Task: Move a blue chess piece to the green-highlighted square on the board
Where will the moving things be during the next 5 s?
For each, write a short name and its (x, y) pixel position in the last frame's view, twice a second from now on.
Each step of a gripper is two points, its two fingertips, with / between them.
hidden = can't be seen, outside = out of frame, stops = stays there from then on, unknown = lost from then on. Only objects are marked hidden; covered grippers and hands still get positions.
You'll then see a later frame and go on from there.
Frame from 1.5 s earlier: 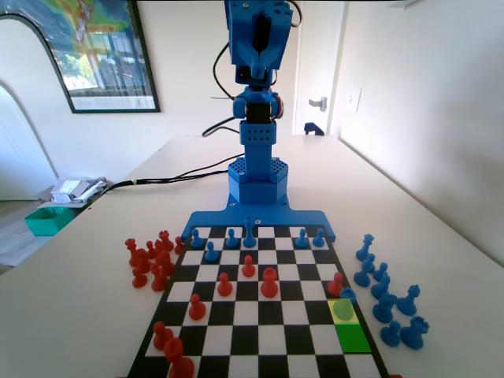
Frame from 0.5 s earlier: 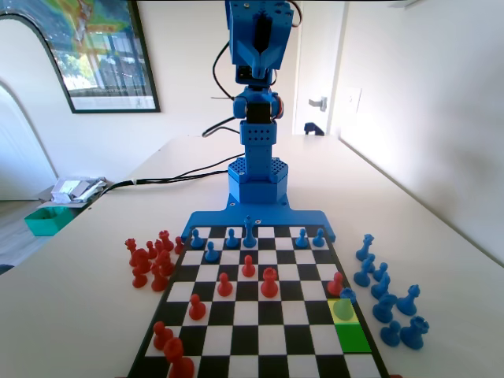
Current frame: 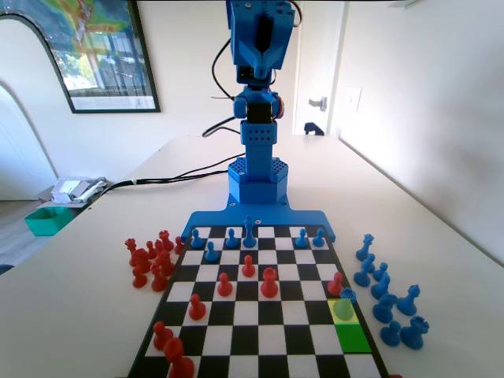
gripper: (255, 97)/(255, 97) (258, 95)/(258, 95) (257, 161)/(257, 161) (284, 234)/(286, 234) (322, 275)/(336, 277) (331, 295)/(349, 297) (340, 308)/(359, 309) (339, 316)/(357, 317) (336, 321)/(354, 322) (336, 321)/(342, 322) (338, 322)/(344, 322)

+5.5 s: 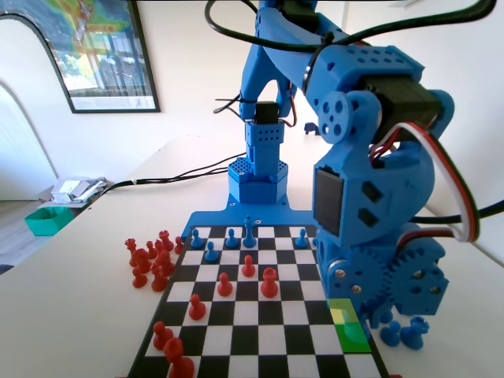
gripper: (349, 343)/(356, 344) (344, 349)/(351, 349) (346, 349)/(353, 350) (350, 351)/(359, 352) (351, 352)/(377, 354) (365, 289)/(367, 290) (322, 143)/(322, 143) (268, 88)/(268, 88) (256, 120)/(256, 120) (248, 105)/(248, 105) (251, 96)/(251, 96)

